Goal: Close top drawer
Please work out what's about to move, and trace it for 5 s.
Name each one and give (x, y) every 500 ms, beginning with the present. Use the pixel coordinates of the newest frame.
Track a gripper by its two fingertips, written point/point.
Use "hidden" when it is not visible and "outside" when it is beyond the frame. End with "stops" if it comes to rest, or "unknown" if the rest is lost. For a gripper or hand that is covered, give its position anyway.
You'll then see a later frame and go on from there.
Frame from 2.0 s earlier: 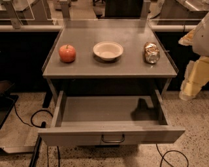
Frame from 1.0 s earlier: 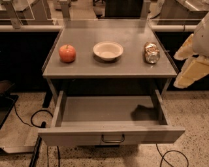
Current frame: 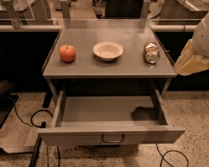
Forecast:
robot gripper with yellow fingers: (175, 72)/(174, 69) (175, 84)/(174, 81) (172, 103)/(171, 100) (167, 118)/(166, 115) (166, 123)/(165, 120) (162, 134)/(161, 131) (159, 143)/(158, 140) (157, 143)/(156, 141) (155, 144)/(153, 141) (153, 144)/(152, 142) (153, 145)/(151, 142)

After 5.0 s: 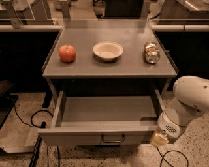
gray drawer with metal handle: (111, 117) (111, 117) (110, 110) (110, 109) (110, 109) (110, 109) (110, 109) (110, 109) (110, 109) (110, 108) (110, 105)
robot gripper with yellow fingers: (153, 145)/(151, 142) (152, 151)/(153, 139) (152, 159)/(159, 127) (151, 158)/(157, 128) (151, 153)/(154, 132) (151, 144)/(151, 137) (148, 137)/(146, 134) (145, 132)/(144, 130) (144, 130)/(143, 127) (143, 131)/(144, 125) (142, 136)/(145, 120)

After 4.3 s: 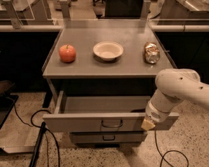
gray drawer with metal handle: (110, 109) (110, 106) (110, 104) (110, 102) stops
robot gripper with yellow fingers: (144, 129)/(143, 126) (142, 134)/(145, 121) (141, 139)/(146, 117) (140, 142)/(147, 114) (140, 140)/(146, 116) (142, 132)/(144, 123) (143, 126)/(143, 123) (144, 121)/(143, 119) (147, 117)/(146, 114) (149, 115)/(148, 112) (148, 117)/(148, 112)

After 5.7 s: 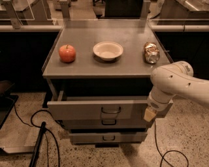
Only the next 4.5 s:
gray drawer with metal handle: (110, 100) (109, 96) (109, 96) (109, 96) (109, 96) (109, 96) (109, 96) (109, 96) (109, 96) (109, 94)
robot gripper with yellow fingers: (147, 120)/(148, 111) (142, 127)/(150, 103) (143, 125)/(150, 104) (147, 118)/(148, 110) (147, 113)/(146, 111) (144, 110)/(142, 108) (144, 108)/(142, 106) (144, 108)/(142, 106) (144, 108)/(142, 105) (138, 117)/(144, 101)

